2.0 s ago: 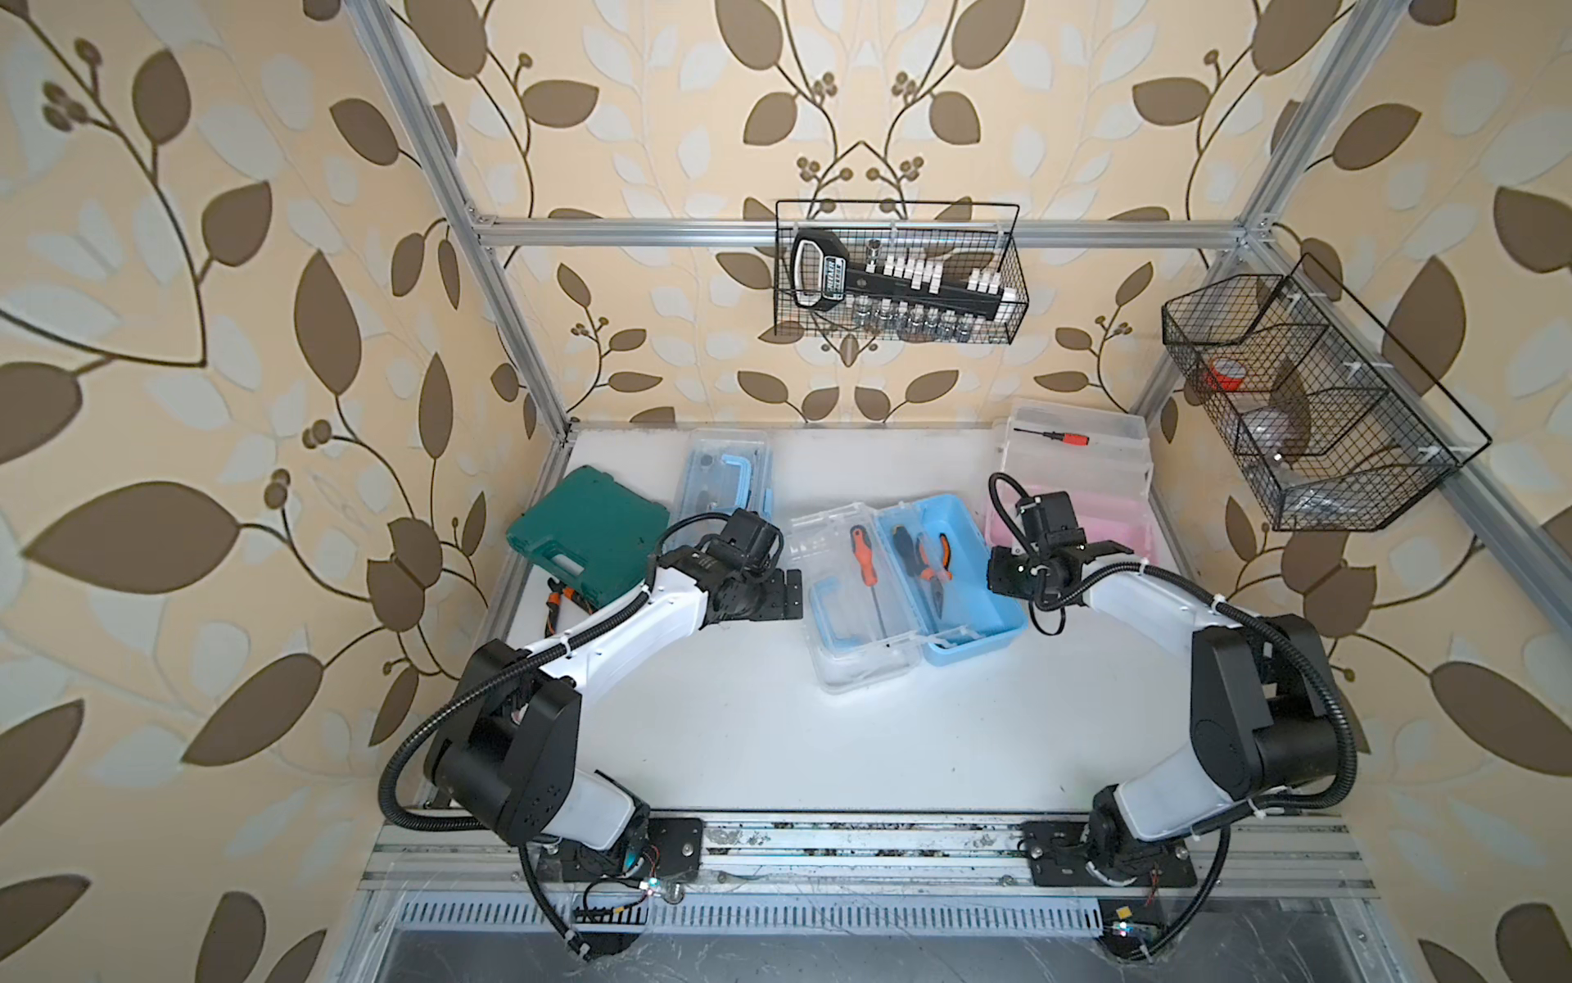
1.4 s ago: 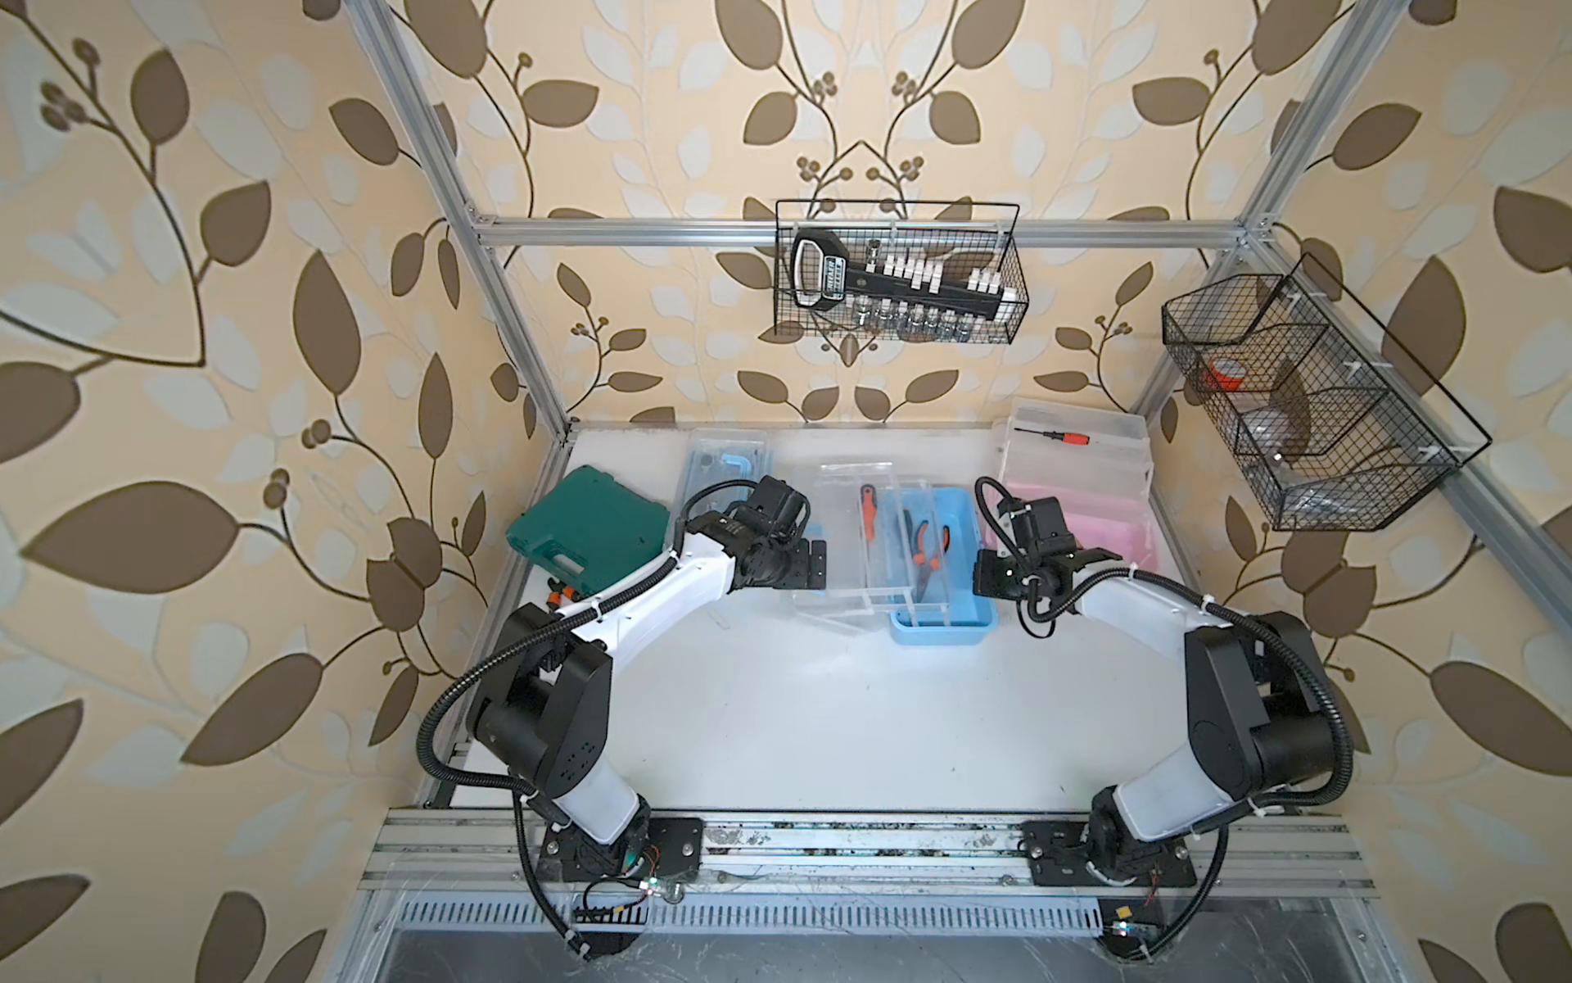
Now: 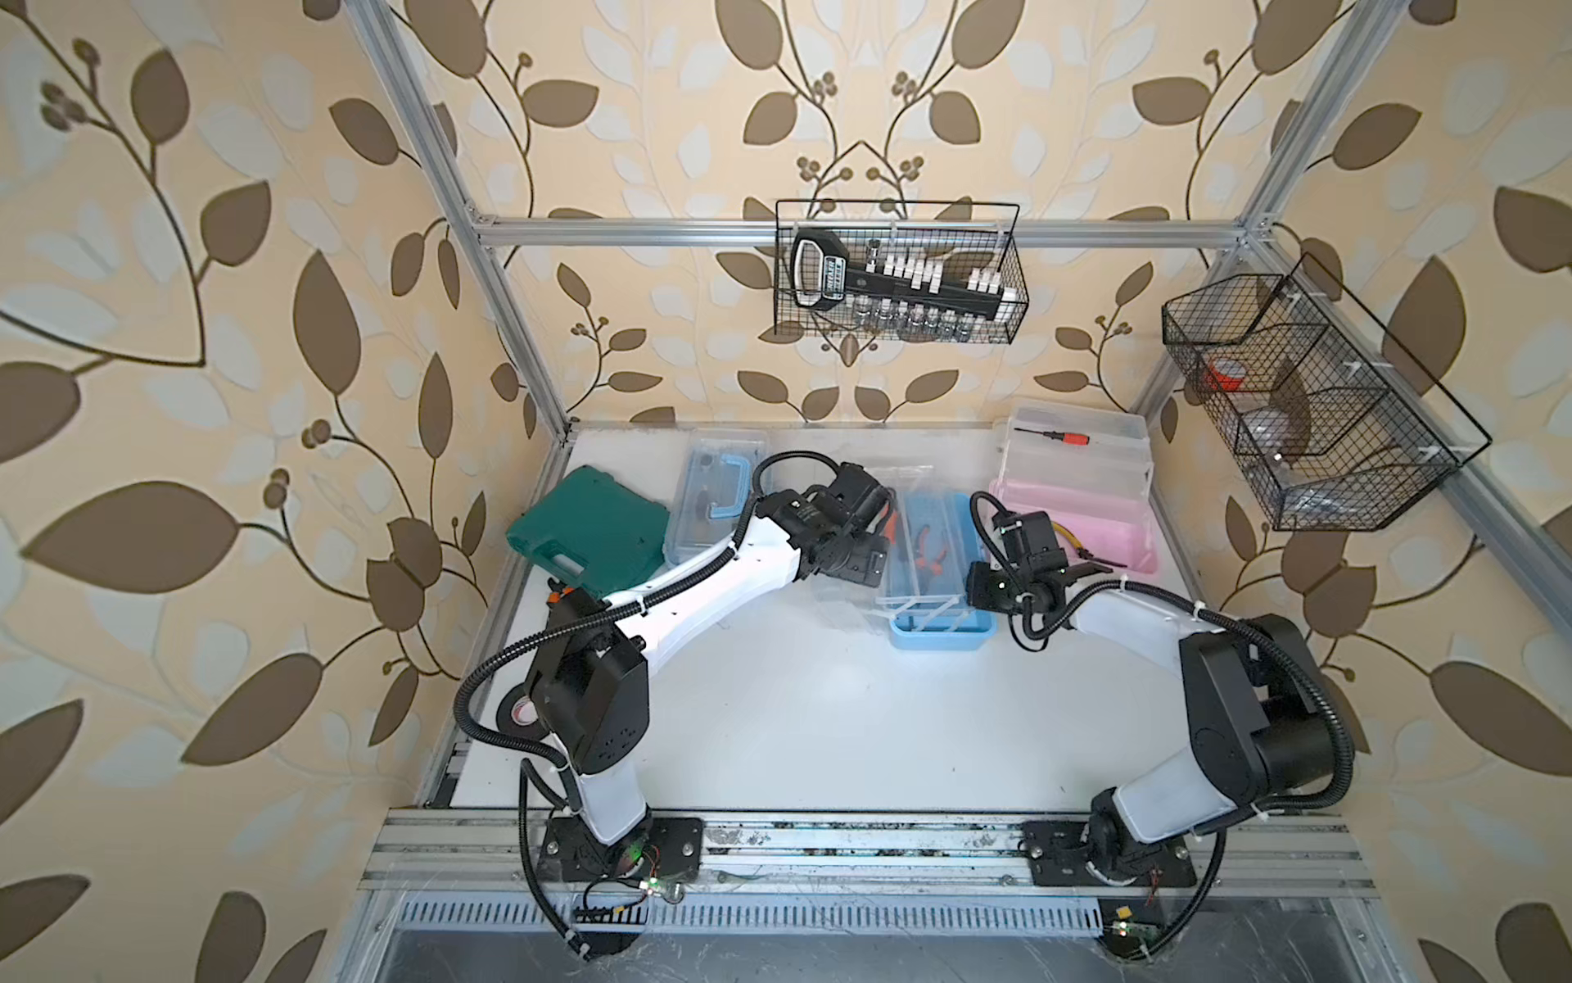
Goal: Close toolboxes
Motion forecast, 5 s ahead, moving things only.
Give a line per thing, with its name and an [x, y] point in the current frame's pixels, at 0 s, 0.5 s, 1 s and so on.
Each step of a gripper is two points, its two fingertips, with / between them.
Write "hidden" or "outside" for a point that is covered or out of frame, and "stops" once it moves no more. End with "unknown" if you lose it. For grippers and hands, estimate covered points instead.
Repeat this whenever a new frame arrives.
blue toolbox with clear lid: [924, 558] [916, 559] [913, 562] [924, 567] [936, 571] [946, 576] [941, 578] [901, 578] [862, 573] [859, 573] [846, 576]
robot's left gripper: [814, 549]/[875, 565] [861, 556]/[920, 580] [862, 555]/[921, 580] [872, 554]/[931, 581] [889, 559]/[947, 593] [906, 567]/[963, 605] [912, 569]/[968, 609] [877, 572]/[931, 614] [913, 587]/[967, 634] [849, 554]/[908, 582] [829, 552]/[887, 574]
robot's right gripper: [959, 588]/[976, 591] [943, 593]/[974, 598] [953, 583]/[990, 590] [985, 571]/[1024, 581] [993, 575]/[1032, 587] [992, 585]/[1030, 598] [984, 588]/[1013, 599] [920, 596]/[948, 603] [914, 569]/[946, 576] [943, 583]/[976, 592] [912, 613]/[941, 616]

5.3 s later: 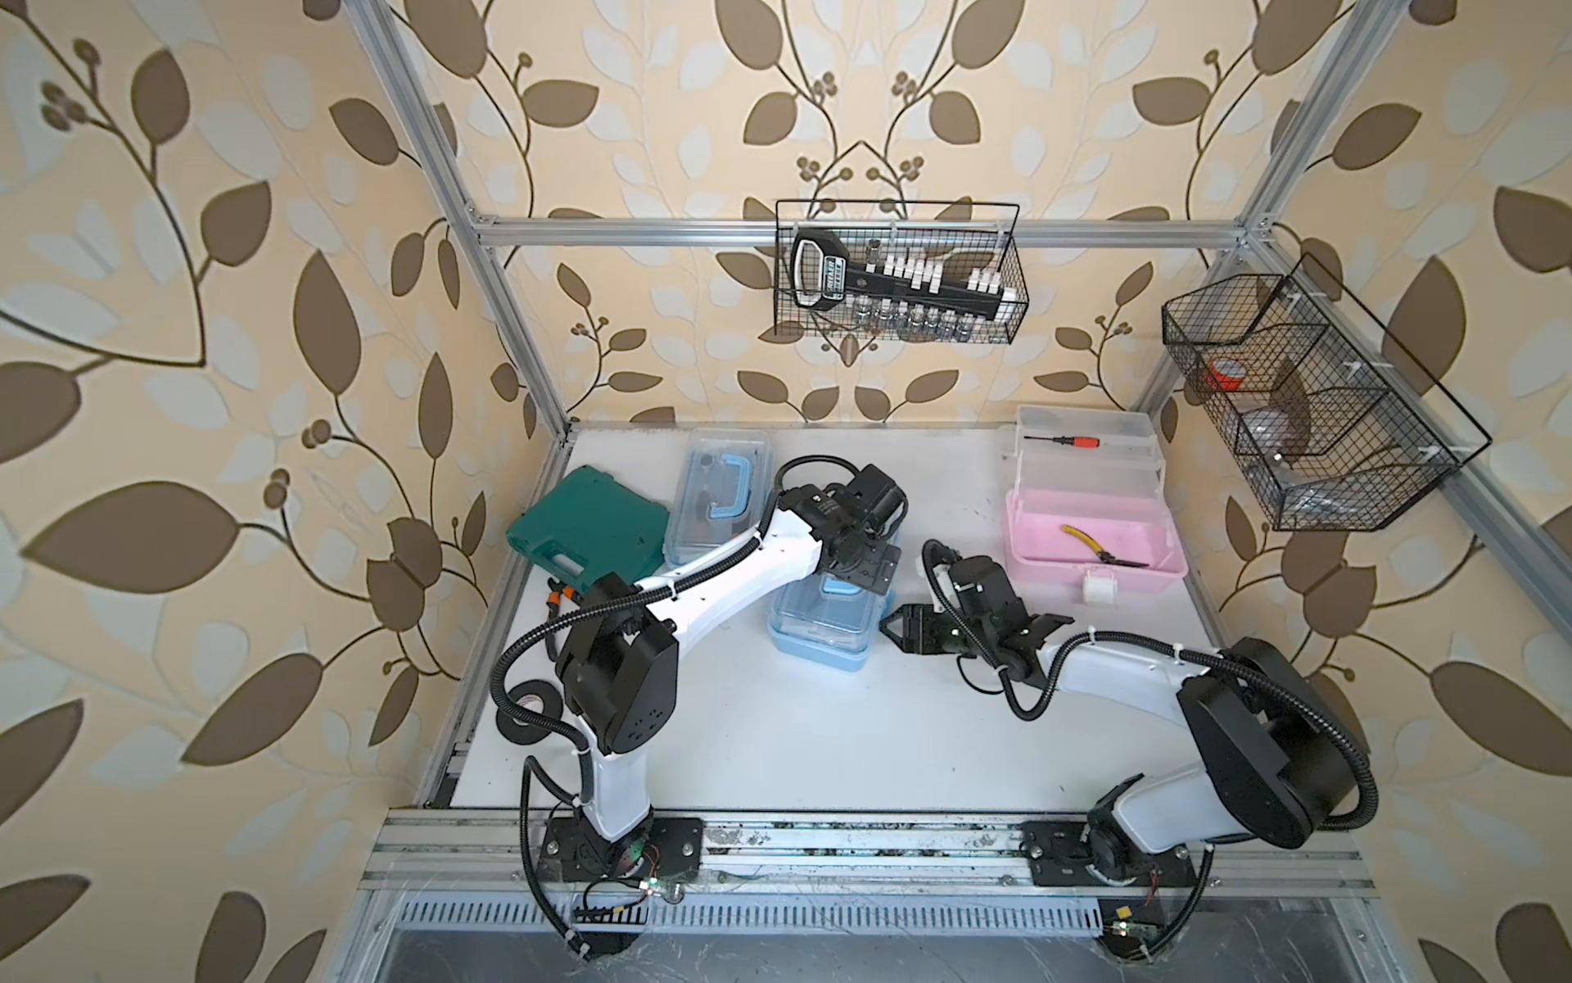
robot's right gripper: [882, 625]/[910, 625] [884, 628]/[916, 626] [880, 616]/[913, 614] [890, 605]/[926, 605] [896, 586]/[937, 585] [879, 607]/[925, 599] [885, 595]/[939, 591] [897, 582]/[953, 579] [888, 586]/[941, 579] [888, 585]/[920, 583] [882, 578]/[899, 578]

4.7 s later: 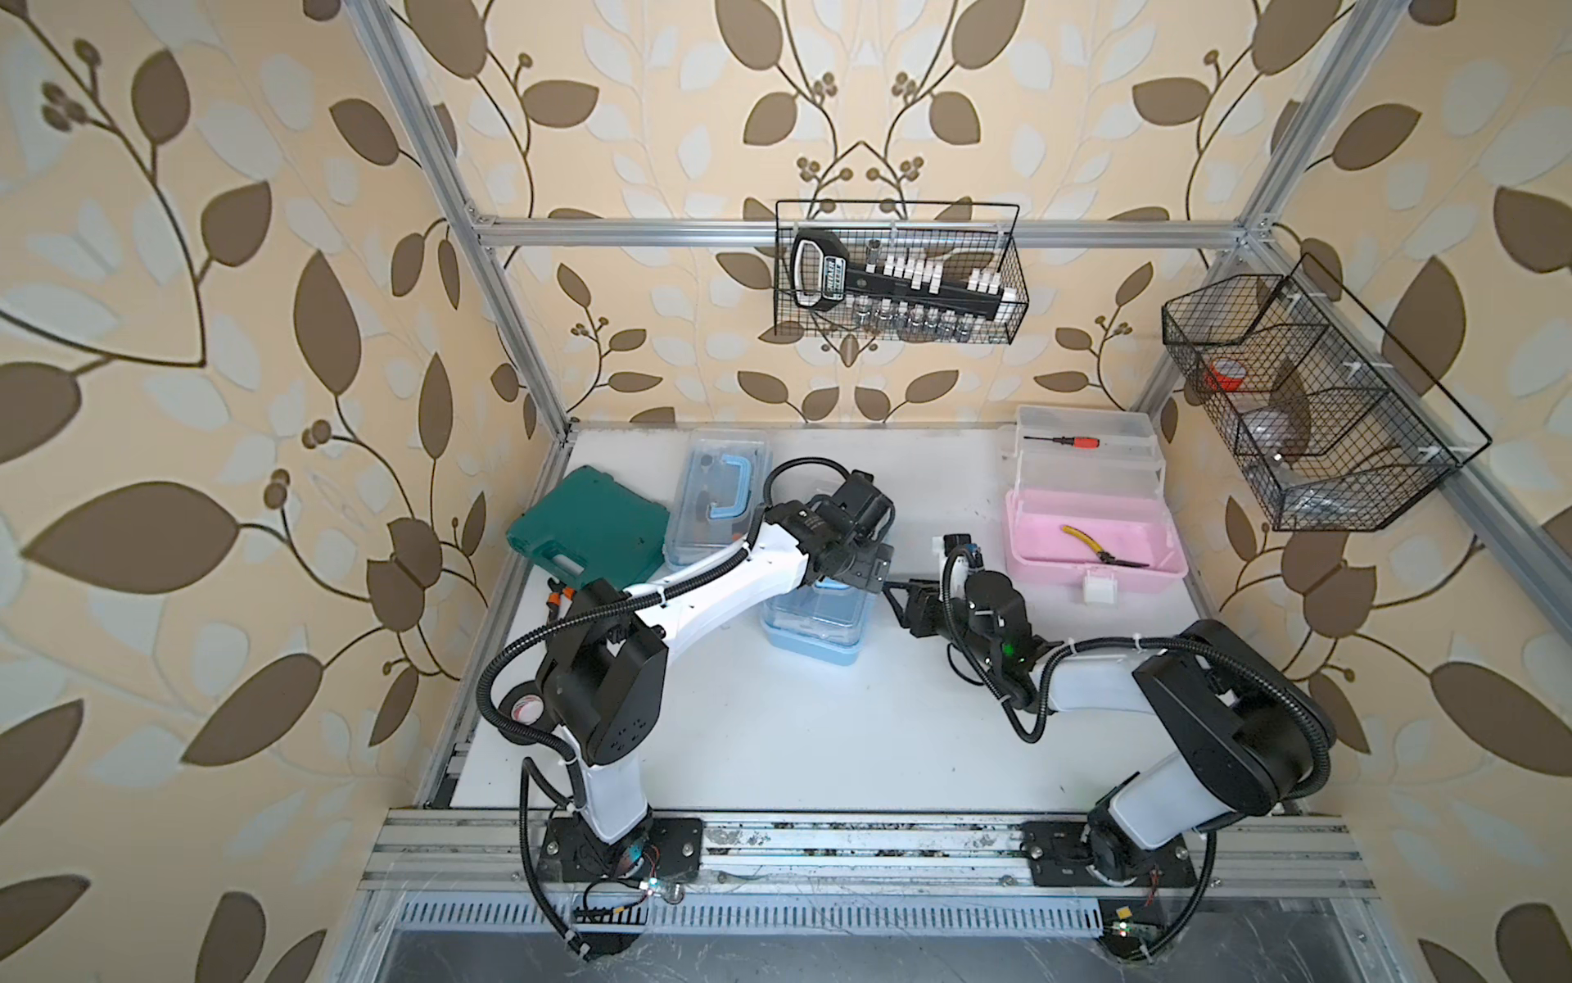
robot's left gripper: [817, 548]/[875, 568] [816, 549]/[874, 569] [813, 550]/[871, 571] [804, 548]/[862, 566] [797, 541]/[855, 560] [778, 535]/[836, 554] stops
robot's right gripper: [884, 586]/[907, 584] [882, 574]/[897, 575] [880, 570]/[889, 571] [879, 564]/[891, 567] [878, 564]/[884, 566] [873, 562]/[880, 564] [865, 561]/[874, 563] [864, 563]/[874, 566] [858, 573]/[867, 576] [858, 576]/[873, 580] [868, 572]/[883, 576]

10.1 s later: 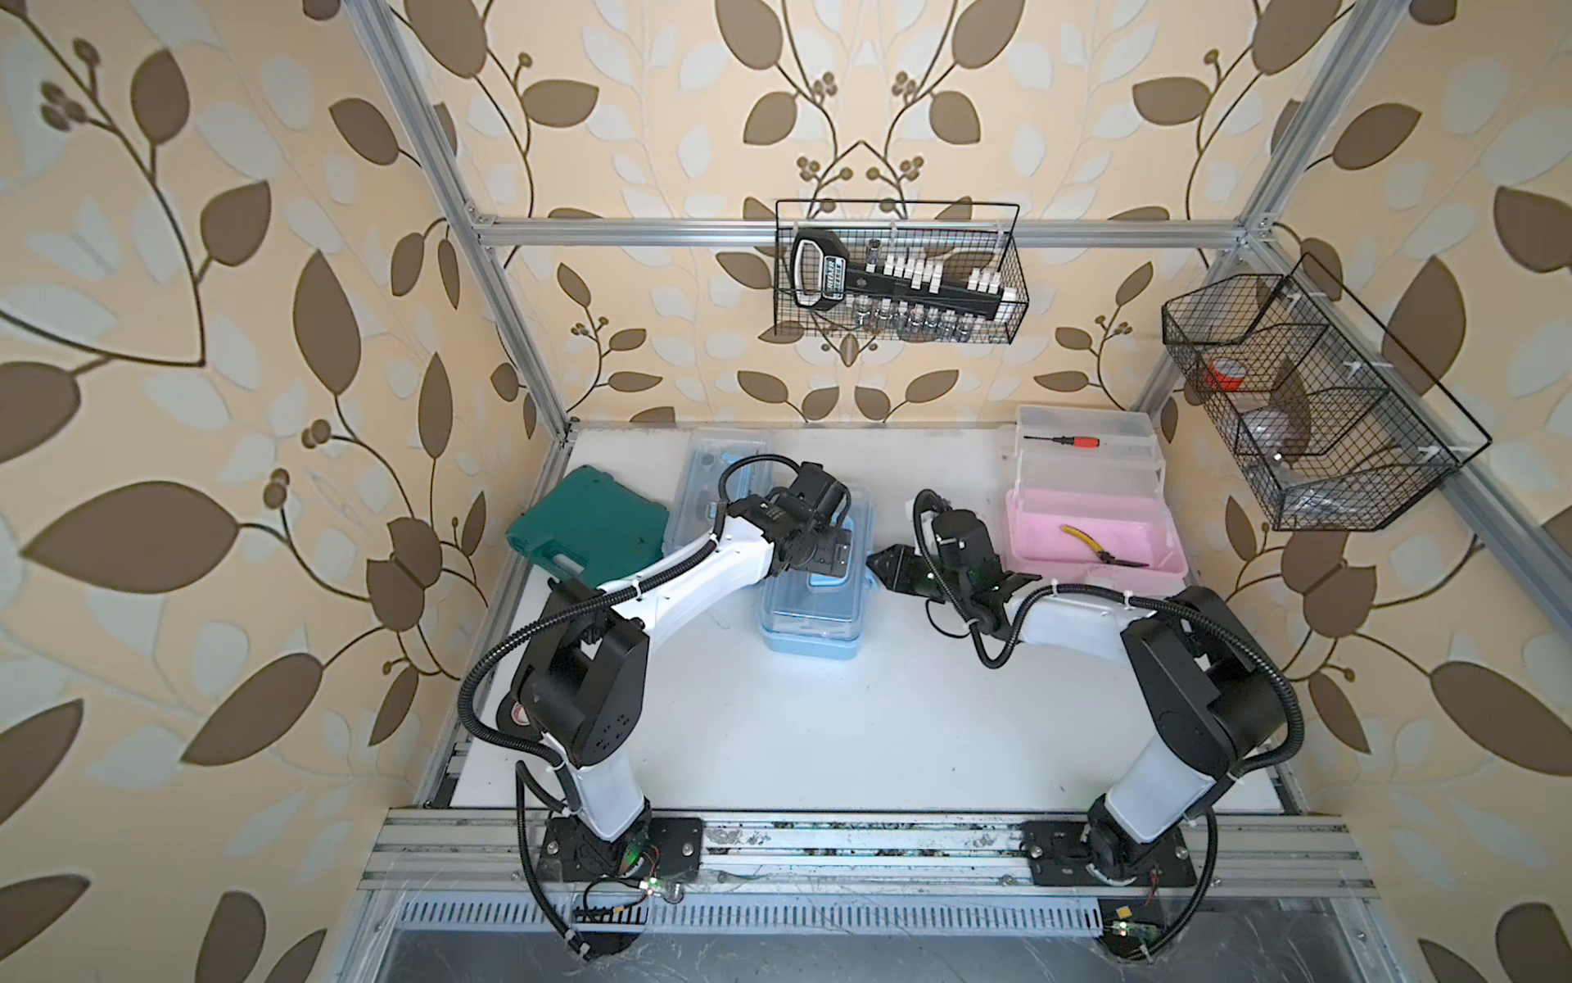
blue toolbox with clear lid: [816, 568] [816, 568] [816, 568] [816, 568] [816, 568] [821, 568] [835, 572] [841, 571] [833, 560] [805, 540] [798, 537]
robot's left gripper: [779, 545]/[837, 556] [779, 545]/[837, 556] [779, 545]/[837, 556] [779, 545]/[838, 556] [782, 545]/[840, 556] [785, 537]/[843, 548] [798, 534]/[855, 548] [808, 536]/[865, 553] [799, 537]/[856, 557] [764, 516]/[824, 530] [764, 511]/[825, 521]
robot's right gripper: [867, 561]/[876, 563] [868, 559]/[875, 561] [879, 560]/[889, 563] [879, 580]/[885, 582] [869, 585]/[875, 586] [866, 581]/[874, 582] [877, 591]/[908, 585] [845, 639]/[883, 623] [826, 596]/[870, 587] [801, 564]/[844, 548] [807, 560]/[846, 537]

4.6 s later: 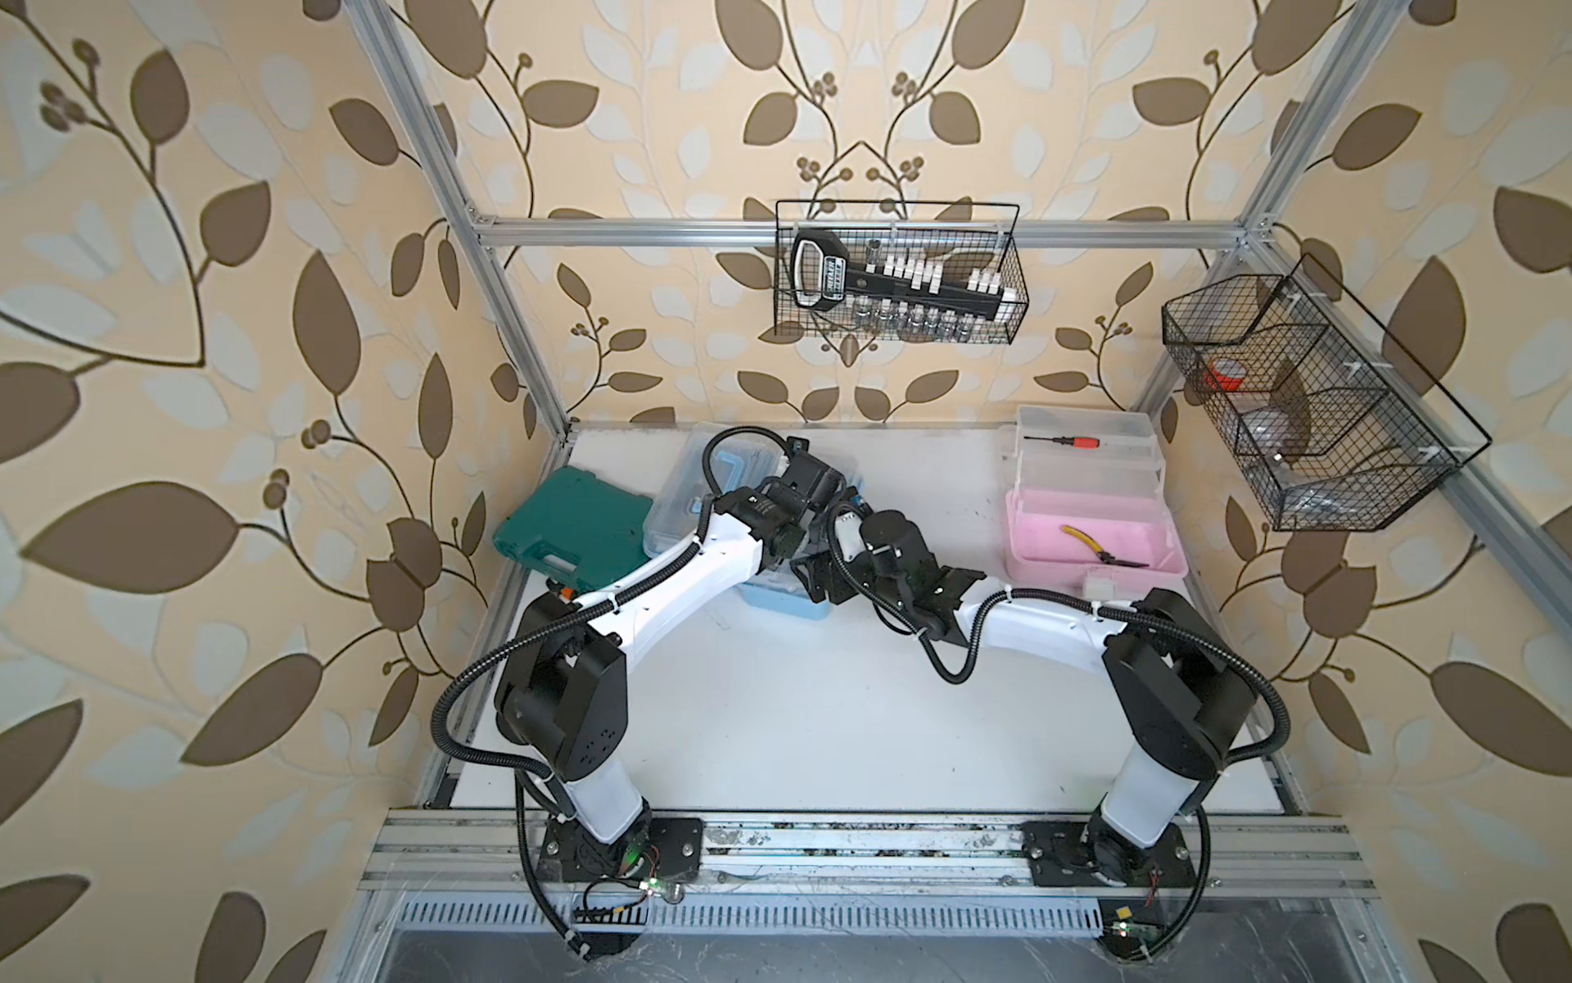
blue toolbox with clear lid: [798, 536] [798, 537] [798, 538] [798, 538] [798, 538] [798, 538] [800, 531] [808, 510] [814, 500] stops
pink toolbox with clear lid: [1093, 499] [1093, 499] [1093, 499] [1093, 501] [1093, 507] [1093, 511] [1093, 513] [1088, 517] [1039, 528] [985, 538] [982, 538]
robot's left gripper: [757, 514]/[817, 526] [768, 509]/[830, 521] [797, 513]/[859, 526] [809, 552]/[868, 566] [813, 556]/[872, 569] [793, 574]/[852, 590] [779, 610]/[836, 628] [794, 604]/[847, 625] [804, 570]/[857, 590] [802, 573]/[855, 593] [817, 571]/[870, 591]
robot's right gripper: [796, 561]/[838, 543] [819, 554]/[859, 532] [955, 511]/[1002, 518] [1005, 482]/[1049, 496] [1006, 501]/[1047, 513] [1004, 512]/[1045, 525] [1003, 553]/[1045, 566] [976, 551]/[1017, 561] [917, 554]/[953, 559] [856, 569]/[891, 571] [908, 519]/[947, 523]

